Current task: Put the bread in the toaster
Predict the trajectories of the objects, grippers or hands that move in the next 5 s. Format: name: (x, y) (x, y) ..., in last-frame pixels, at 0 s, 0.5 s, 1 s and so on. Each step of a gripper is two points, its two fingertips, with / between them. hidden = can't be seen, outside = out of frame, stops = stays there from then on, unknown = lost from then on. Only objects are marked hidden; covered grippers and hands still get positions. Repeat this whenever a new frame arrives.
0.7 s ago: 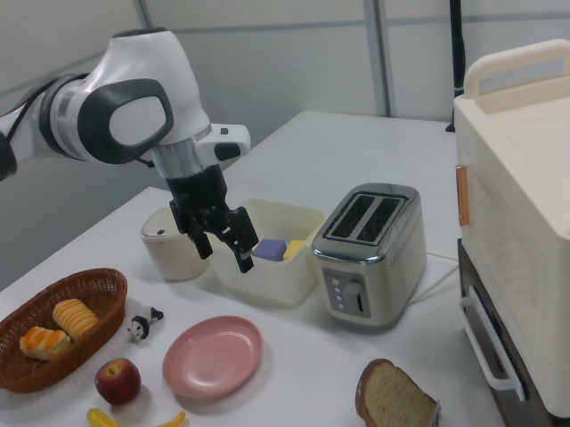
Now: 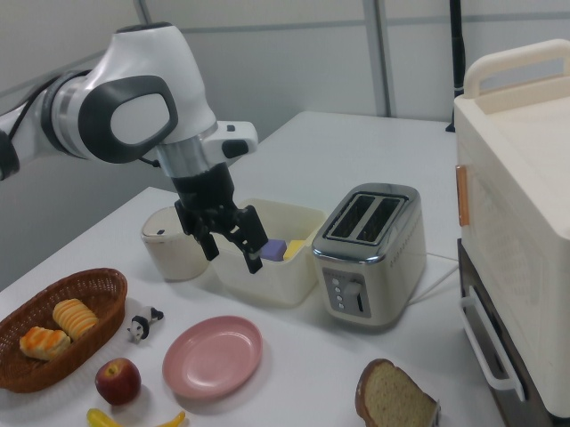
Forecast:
slice of bread: (396, 400) (396, 400) (396, 400) (396, 400) (400, 397) (404, 393) (389, 342) (363, 260) (341, 194) (339, 192) (337, 190)
gripper: (256, 269)/(216, 257) (294, 303)/(248, 290) (350, 352)/(300, 337) (375, 373)/(329, 361) (385, 391)/(357, 385) (383, 394)/(377, 393) (378, 343)/(373, 342) (339, 252)/(334, 252) (319, 178)/(314, 178) (309, 175)/(305, 176) (316, 186)/(313, 186)

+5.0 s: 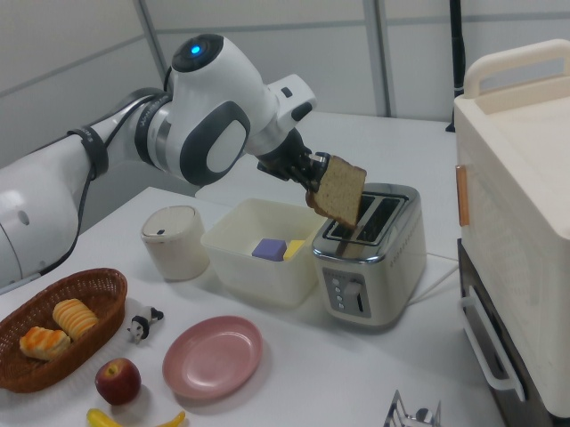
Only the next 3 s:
slice of bread: (337, 190) (338, 198) (340, 206) (347, 213) stops
gripper: (317, 187)/(313, 187) (316, 194)/(312, 193) (320, 201)/(315, 200) (336, 200)/(299, 194) (317, 217)/(274, 212) (272, 240)/(227, 233) (265, 253)/(224, 243)

